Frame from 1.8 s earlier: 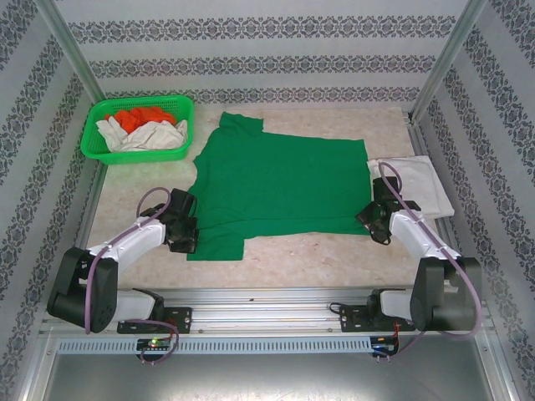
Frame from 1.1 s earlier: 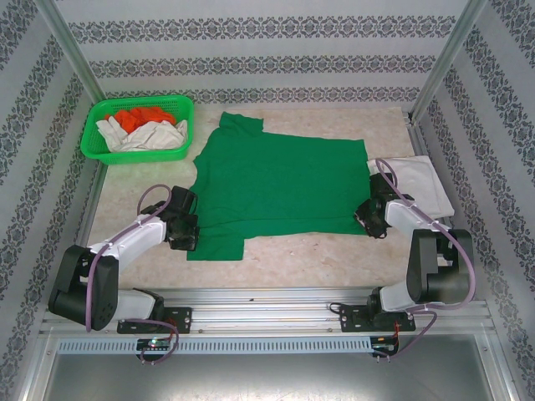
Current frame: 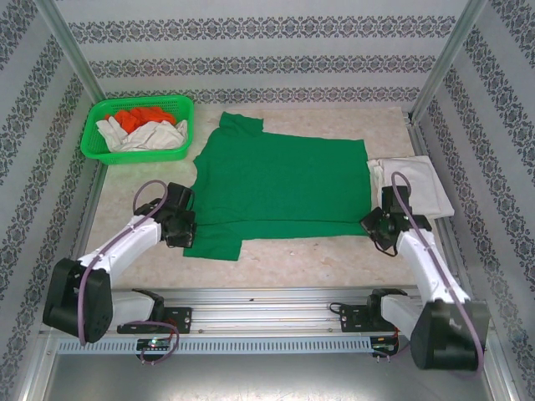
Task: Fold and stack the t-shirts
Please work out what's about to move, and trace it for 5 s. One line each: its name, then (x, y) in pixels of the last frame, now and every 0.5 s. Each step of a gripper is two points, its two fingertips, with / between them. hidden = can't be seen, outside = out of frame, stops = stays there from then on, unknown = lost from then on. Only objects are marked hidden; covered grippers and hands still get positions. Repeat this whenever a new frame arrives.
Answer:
green t-shirt: (273, 186) (273, 181) (274, 177) (275, 174) (275, 172) (275, 170) (275, 170) (275, 170) (275, 170) (274, 173) (274, 182)
robot's left gripper: (193, 232)/(193, 232) (189, 221)/(189, 221) (189, 195)/(189, 195) (196, 176)/(196, 176) (199, 166)/(199, 166) (201, 159)/(201, 158) (201, 163)/(201, 163) (200, 167)/(200, 166) (196, 178)/(212, 158) (197, 197)/(213, 177) (188, 226)/(208, 206)
robot's right gripper: (369, 229)/(369, 229) (374, 238)/(374, 238) (375, 216)/(375, 216) (373, 203)/(373, 203) (372, 196)/(372, 196) (370, 191)/(370, 191) (368, 194)/(368, 194) (367, 187)/(368, 188) (356, 176)/(372, 190) (337, 201)/(354, 212) (341, 218)/(359, 230)

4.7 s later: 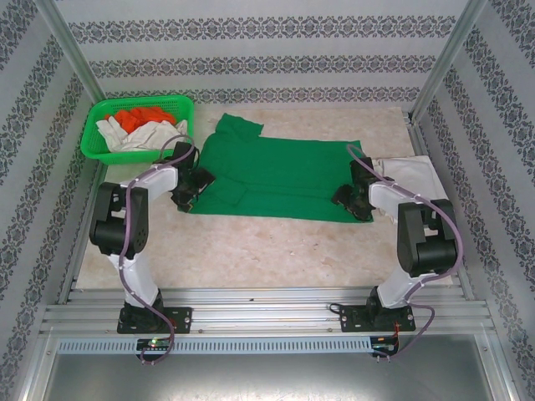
green t-shirt: (273, 175) (274, 187) (274, 198) (275, 208) stops
robot's left gripper: (191, 204)/(209, 185) (186, 239)/(208, 221) (197, 191)/(215, 174) (213, 163)/(217, 157) (212, 164)/(216, 158) (215, 164)/(219, 159) (218, 161)/(218, 161) (216, 161)/(217, 161) (216, 162)/(216, 162) (216, 163)/(216, 162) (213, 159)/(213, 159)
robot's right gripper: (338, 202)/(355, 214) (344, 230)/(362, 242) (341, 203)/(358, 216) (333, 198)/(350, 210) (337, 197)/(354, 210) (339, 194)/(355, 207) (344, 183)/(359, 197) (356, 165)/(365, 173) (354, 162)/(360, 167) (354, 165)/(361, 170) (358, 167)/(358, 167)

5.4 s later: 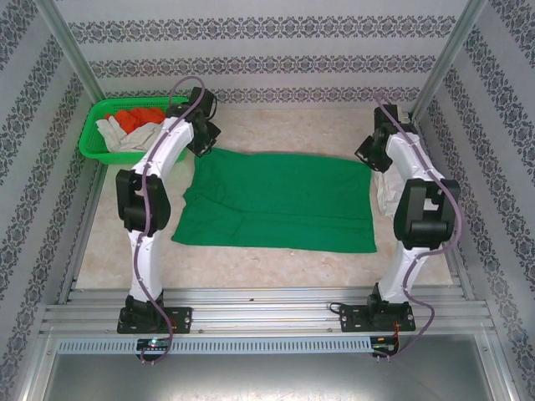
green t-shirt: (276, 201) (275, 209) (275, 216) (274, 223) (283, 217) (275, 225) stops
robot's left gripper: (206, 146)/(206, 146) (198, 171)/(198, 171) (190, 202)/(190, 202) (188, 202)/(188, 202) (187, 217)/(187, 217) (185, 228)/(185, 228) (185, 239)/(185, 239) (182, 243)/(188, 238) (195, 208)/(208, 196) (200, 197)/(206, 190) (185, 192)/(196, 183)
robot's right gripper: (368, 163)/(368, 163) (370, 189)/(370, 189) (369, 214)/(369, 214) (370, 207)/(370, 207) (370, 171)/(370, 171) (369, 206)/(369, 206) (368, 219)/(368, 219) (361, 225)/(372, 233) (349, 198)/(365, 208) (352, 214)/(362, 224) (353, 210)/(363, 221)

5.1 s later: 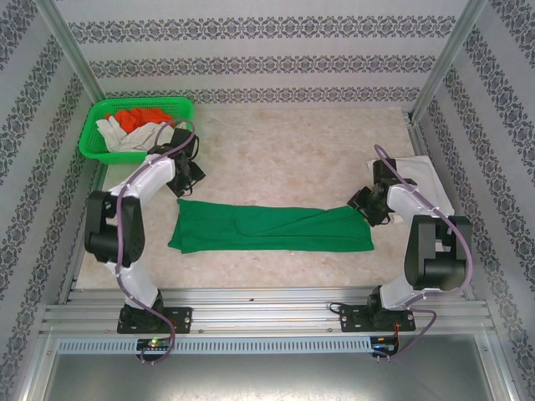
robot's left gripper: (183, 190)/(196, 180) (177, 240)/(187, 228) (184, 254)/(189, 244) (186, 240)/(186, 239) (185, 245)/(188, 240) (187, 246)/(191, 239) (190, 241)/(190, 240) (182, 227)/(182, 226) (180, 242)/(187, 230) (187, 219)/(202, 205) (208, 202)/(222, 192)
robot's right gripper: (353, 207)/(364, 218) (348, 202)/(361, 213) (344, 198)/(356, 208) (343, 198)/(356, 208) (341, 198)/(354, 208) (340, 198)/(353, 208) (339, 198)/(352, 208) (338, 195)/(351, 205) (337, 194)/(350, 204) (311, 185)/(326, 191) (307, 197)/(322, 202)

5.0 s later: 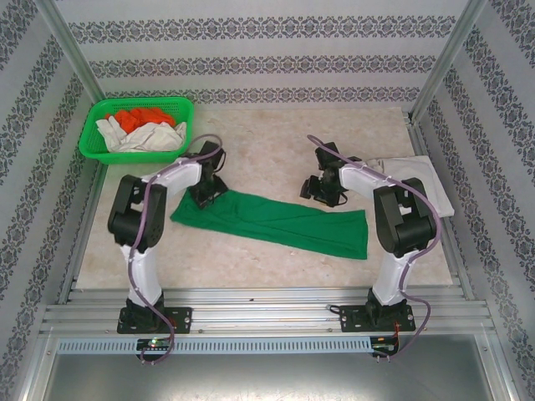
green t-shirt: (272, 222) (287, 209) (292, 201) (291, 197) (293, 193) (307, 189) (315, 185) (303, 180) (291, 176) (283, 174) (283, 174)
robot's left gripper: (206, 205)/(220, 196) (235, 154)/(252, 145) (214, 156)/(239, 146) (185, 198)/(211, 186) (199, 185)/(224, 173) (204, 181)/(228, 166) (212, 178)/(237, 166) (213, 179)/(237, 167) (201, 182)/(227, 170) (193, 179)/(219, 168) (178, 175)/(206, 171)
robot's right gripper: (306, 196)/(321, 202) (321, 192)/(338, 198) (285, 170)/(301, 172) (245, 162)/(258, 165) (274, 146)/(286, 151) (316, 140)/(329, 148) (322, 191)/(337, 197) (289, 208)/(304, 211) (249, 203)/(267, 199) (271, 195)/(295, 187) (267, 239)/(275, 219)

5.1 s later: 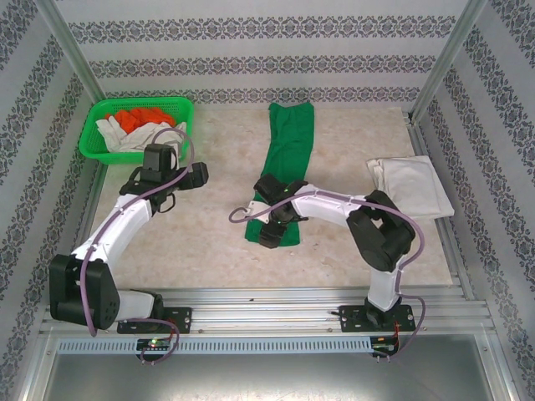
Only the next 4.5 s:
green t-shirt: (283, 174) (282, 173) (283, 171) (284, 168) (285, 166) (286, 162) stops
robot's left gripper: (173, 175)/(202, 171) (171, 175)/(200, 172) (183, 176)/(210, 179) (200, 176)/(221, 194) (204, 179)/(223, 199) (205, 178)/(223, 198) (206, 180)/(224, 200) (206, 179)/(224, 198) (215, 176)/(234, 191) (252, 163)/(272, 166)
robot's right gripper: (266, 241)/(273, 222) (267, 235)/(270, 224) (272, 233)/(272, 233) (280, 223)/(280, 223) (280, 188)/(280, 188) (284, 169)/(284, 169) (287, 169)/(287, 169) (283, 171)/(287, 165) (281, 158)/(300, 146) (314, 184)/(334, 191)

